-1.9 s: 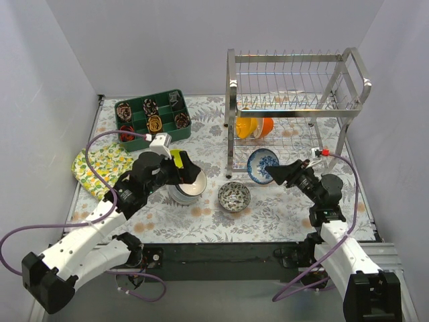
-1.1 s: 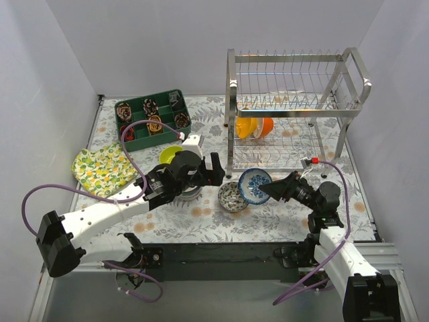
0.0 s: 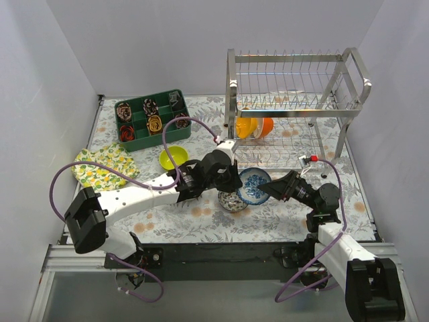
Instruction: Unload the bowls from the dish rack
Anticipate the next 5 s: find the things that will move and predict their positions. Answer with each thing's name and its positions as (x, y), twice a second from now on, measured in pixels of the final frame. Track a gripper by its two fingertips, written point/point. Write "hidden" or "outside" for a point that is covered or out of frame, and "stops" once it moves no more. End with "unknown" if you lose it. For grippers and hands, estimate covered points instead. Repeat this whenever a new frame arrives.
blue floral bowl: (254, 186) (240, 192) (235, 194) stops
orange bowl with white inside: (263, 125) (263, 125) (263, 125) (263, 125) (263, 125) (263, 125) (263, 125) (263, 125) (269, 125) (265, 140) (260, 157)
robot's left gripper: (240, 183)/(241, 183) (225, 187)/(226, 188) (222, 193)/(224, 194) (217, 184)/(235, 189) (204, 161)/(229, 166) (157, 154)/(183, 154) (141, 150)/(167, 147) (141, 149)/(167, 146) (141, 149)/(167, 146) (148, 149)/(173, 148) (166, 152)/(189, 156)
robot's right gripper: (258, 184)/(260, 183) (259, 185)/(264, 182) (263, 183)/(275, 181) (266, 178)/(279, 176) (267, 159)/(282, 159) (264, 133)/(279, 134) (261, 124)/(276, 124) (260, 123)/(271, 123) (262, 125)/(276, 123) (267, 138)/(281, 137) (261, 157)/(271, 155)

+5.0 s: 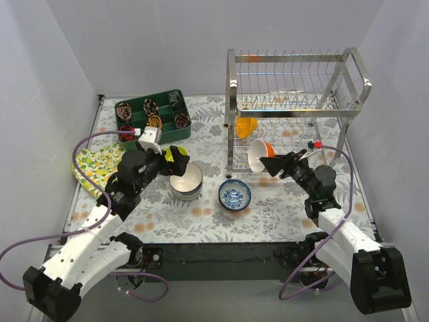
orange bowl with white inside: (261, 156) (251, 175) (248, 183) (248, 186) (232, 191) (211, 209) (203, 220) stops
robot's left gripper: (166, 152)/(189, 156) (202, 156)/(222, 164) (223, 172)/(240, 178) (236, 177)/(238, 178) (215, 181)/(217, 181) (191, 211)/(193, 212) (184, 223)/(187, 223) (182, 216)/(197, 216) (177, 191)/(202, 190) (157, 157)/(182, 154) (149, 154)/(172, 149)
robot's right gripper: (261, 157)/(271, 155) (256, 174)/(261, 171) (257, 183)/(257, 180) (257, 182)/(258, 180) (257, 178)/(266, 173) (259, 179)/(271, 175) (259, 178)/(272, 176) (259, 175)/(272, 172) (254, 145)/(270, 143) (248, 124)/(262, 124) (244, 121)/(256, 120)

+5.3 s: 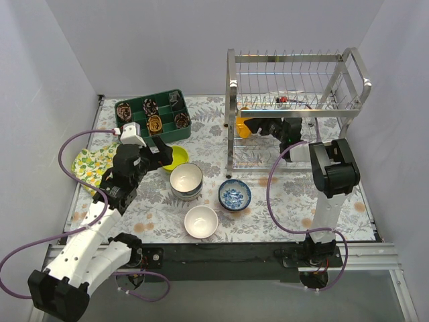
yellow bowl: (246, 124) (254, 121) (262, 134) (259, 156) (250, 174) (248, 184) (247, 187) (226, 198) (206, 218) (202, 221) (201, 221)
robot's left gripper: (148, 153)/(171, 148) (149, 154)/(171, 148) (157, 153)/(178, 150) (170, 155)/(189, 156) (202, 167)/(221, 172) (226, 175)/(241, 179) (233, 181)/(234, 181) (209, 195)/(211, 195) (189, 216)/(191, 216) (180, 220)/(191, 220) (163, 200)/(187, 196)
robot's right gripper: (245, 121)/(254, 121) (251, 121)/(263, 120) (259, 134)/(271, 134) (260, 156)/(269, 155) (254, 176)/(257, 173) (254, 184)/(255, 181) (255, 184)/(255, 181) (253, 187)/(258, 181) (253, 185)/(263, 181) (255, 182)/(267, 177) (285, 161)/(307, 158)

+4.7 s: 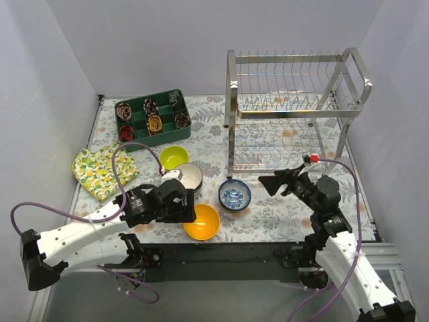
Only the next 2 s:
robot's left gripper: (174, 217)/(195, 216) (151, 193)/(172, 188) (134, 187)/(148, 182) stops
robot's right gripper: (260, 176)/(274, 171) (299, 161)/(324, 159) (312, 164)/(340, 166) stops

